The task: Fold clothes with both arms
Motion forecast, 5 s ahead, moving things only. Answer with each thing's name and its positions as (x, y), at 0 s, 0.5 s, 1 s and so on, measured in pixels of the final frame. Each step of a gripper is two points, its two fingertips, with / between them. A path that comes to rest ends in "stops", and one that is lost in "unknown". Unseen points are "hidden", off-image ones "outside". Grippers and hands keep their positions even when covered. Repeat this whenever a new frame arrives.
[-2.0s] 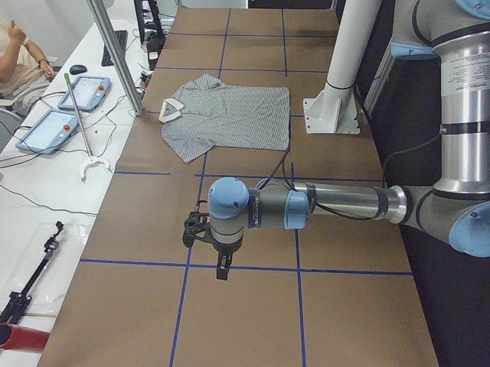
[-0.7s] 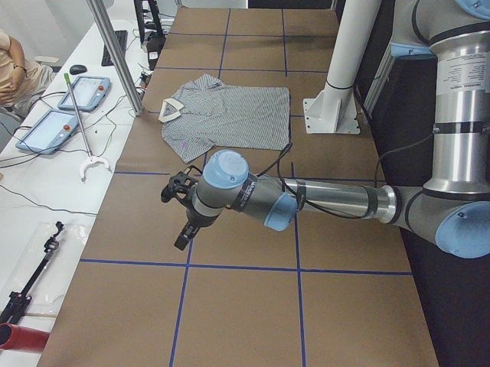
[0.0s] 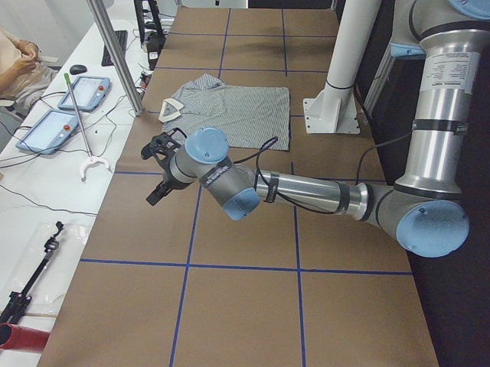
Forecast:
robot's left gripper: (153, 200)/(174, 181) (161, 193)/(182, 176) stops
robot's right gripper: (217, 7)/(216, 1) (206, 36)/(207, 31) (201, 68)/(203, 65) (204, 74)/(206, 71) (204, 75)/(206, 72) (205, 76)/(207, 73) (207, 76)/(207, 75) (205, 73)/(205, 72) (202, 76)/(202, 76) (200, 89)/(200, 89) (202, 95)/(203, 92)

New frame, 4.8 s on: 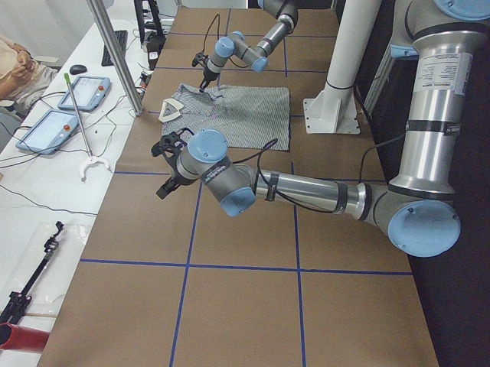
robot's left gripper: (164, 193)/(184, 176) (164, 193)/(184, 176) (169, 180)/(185, 162) (176, 162)/(182, 147) (174, 161)/(177, 150) (181, 161)/(185, 150) (185, 162)/(188, 153) (185, 163)/(188, 155) (186, 164)/(188, 157) (186, 162)/(187, 158) (185, 149)/(185, 148)
robot's right gripper: (202, 93)/(203, 93) (196, 91)/(200, 84) (191, 61)/(193, 53) (200, 34)/(199, 27) (203, 29)/(202, 22) stops

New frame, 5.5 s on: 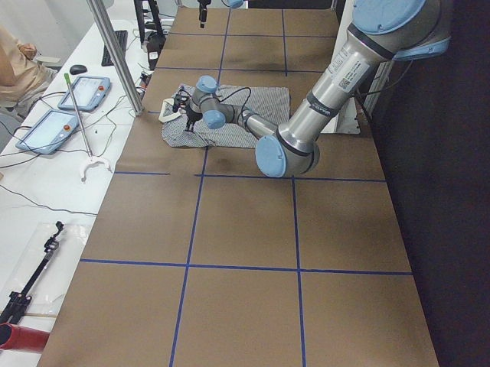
robot's left gripper: (188, 130)/(188, 130) (194, 122)/(194, 122) (197, 120)/(198, 115) (204, 121)/(208, 108) (226, 123)/(231, 108) (262, 133)/(263, 118) (281, 145)/(281, 137) (286, 149)/(285, 141) stops
robot's right gripper: (202, 29)/(201, 22) (202, 29)/(201, 22) (202, 29)/(201, 22) (209, 35)/(209, 29) (240, 51)/(241, 46) (267, 68)/(268, 62) stops

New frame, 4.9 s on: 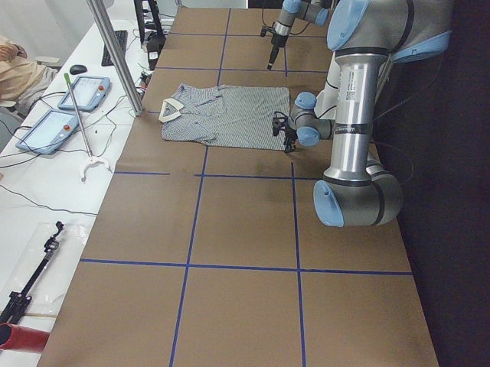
robot's left gripper: (286, 152)/(286, 145) (287, 148)/(287, 146) (287, 144)/(287, 144) (287, 140)/(287, 140) (287, 138)/(287, 138) (287, 139)/(287, 138) (287, 138)/(287, 138) (287, 138)/(287, 138) (287, 138)/(287, 138) (287, 137)/(287, 137) (295, 120)/(295, 120)
robot's right gripper: (269, 70)/(270, 64) (269, 70)/(270, 64) (271, 73)/(274, 68) (278, 85)/(280, 80) (281, 90)/(283, 85) (283, 90)/(284, 85) (284, 90)/(285, 87) (284, 90)/(285, 87) (284, 90)/(285, 88) (284, 88)/(284, 88) (284, 72)/(284, 72)

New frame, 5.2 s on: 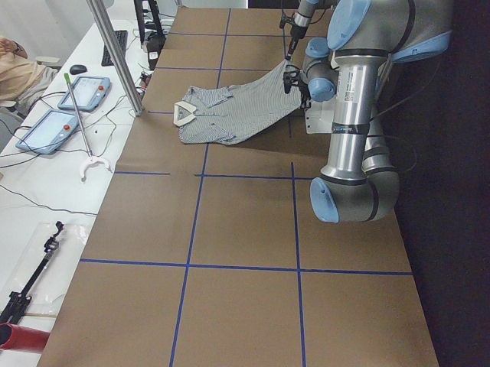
striped polo shirt: (237, 109) (235, 113) (233, 116) (231, 116) (229, 117) stops
robot's left gripper: (301, 109)/(301, 108) (299, 92)/(299, 92) (250, 99)/(250, 99) (215, 114)/(215, 114) (200, 131)/(200, 131) (199, 141)/(199, 141) (201, 140)/(202, 137) (212, 133)/(217, 119) (246, 143)/(247, 129) (256, 145)/(256, 137) (256, 147)/(256, 139)
robot's right gripper: (287, 61)/(287, 61) (288, 42)/(288, 42) (251, 47)/(251, 47) (224, 62)/(224, 62) (208, 76)/(208, 76) (207, 80)/(207, 80) (205, 80)/(206, 78) (203, 76)/(205, 68) stops

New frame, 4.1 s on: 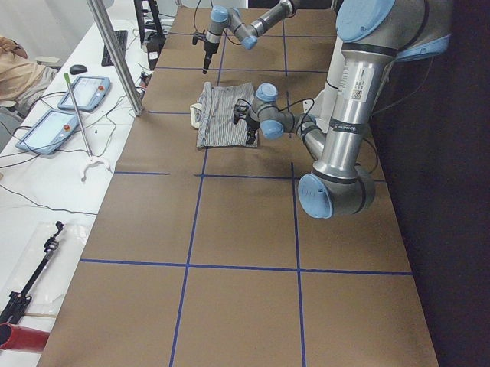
striped polo shirt: (226, 116) (226, 116) (226, 116) (226, 116) (217, 122) (207, 129) (199, 135) (196, 138) stops
robot's left gripper: (249, 144)/(249, 131) (256, 145)/(256, 137) (256, 147)/(256, 140) (256, 144)/(256, 143) (235, 151)/(235, 151) (185, 158)/(185, 158) (157, 163)/(158, 162) (150, 165)/(157, 155) (149, 166)/(159, 153) stops
robot's right gripper: (205, 74)/(207, 66) (204, 73)/(206, 65) (204, 73)/(206, 65) (204, 73)/(206, 65) (205, 73)/(207, 65) (204, 73)/(207, 65) (204, 74)/(207, 66) (198, 82)/(203, 75) (193, 98)/(199, 94) (195, 106)/(202, 102) (197, 109)/(203, 105)

